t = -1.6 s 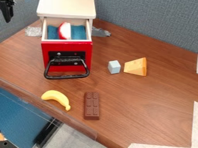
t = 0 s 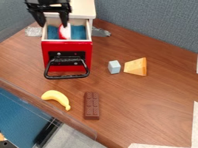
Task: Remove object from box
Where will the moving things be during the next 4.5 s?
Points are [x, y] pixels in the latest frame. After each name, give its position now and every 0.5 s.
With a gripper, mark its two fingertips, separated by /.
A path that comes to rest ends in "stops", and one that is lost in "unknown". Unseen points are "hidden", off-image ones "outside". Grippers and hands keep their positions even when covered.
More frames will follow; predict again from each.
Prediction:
red and white apple slice: [65, 32] [65, 32] [64, 32] [61, 34] [53, 30] [33, 20] [6, 26] [5, 48] stops
black robot gripper: [42, 26]/[65, 27] [51, 32]/[72, 33] [54, 38]/[72, 38] [52, 40]/[68, 40] [43, 36]/[58, 34] [23, 26]/[37, 22] [0, 32]/[11, 29] [0, 54]/[8, 52] [0, 55]/[11, 52] [0, 45]/[5, 42]

